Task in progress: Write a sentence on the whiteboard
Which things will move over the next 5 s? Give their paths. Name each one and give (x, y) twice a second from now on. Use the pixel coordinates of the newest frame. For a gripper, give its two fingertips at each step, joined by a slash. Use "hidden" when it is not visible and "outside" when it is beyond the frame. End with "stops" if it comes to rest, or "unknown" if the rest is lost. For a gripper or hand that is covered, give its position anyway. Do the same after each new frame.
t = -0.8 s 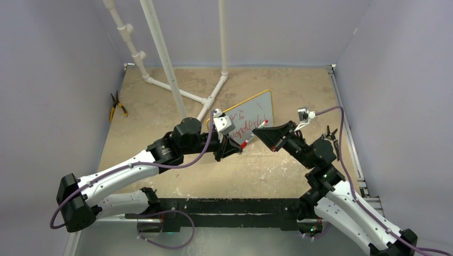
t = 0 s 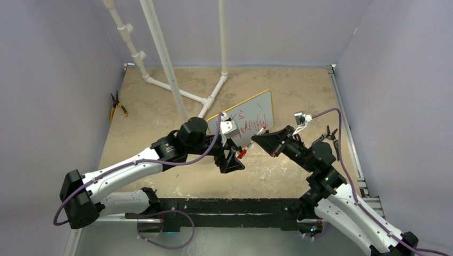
red-capped white marker: (252, 142) (252, 143) (251, 144) (249, 149) (247, 152) (246, 153) (237, 154) (226, 165) (225, 175) stops
robot's left gripper: (239, 149)/(245, 166) (244, 159)/(247, 167) (245, 161)/(246, 163) (242, 165)/(242, 167) (240, 170)/(241, 172) (241, 170)/(241, 172) (231, 173)/(232, 174) (218, 183)/(220, 184) (207, 172)/(220, 179) (181, 115)/(203, 118) (138, 113)/(164, 108)
robot's right gripper: (253, 136)/(253, 136) (252, 137)/(252, 137) (251, 139)/(251, 139) (246, 147)/(247, 146) (245, 152)/(246, 151) (245, 152)/(245, 152) (249, 152)/(256, 146) (266, 129)/(282, 126) (268, 124)/(287, 125) (287, 110)/(307, 114) (295, 111)/(317, 116)

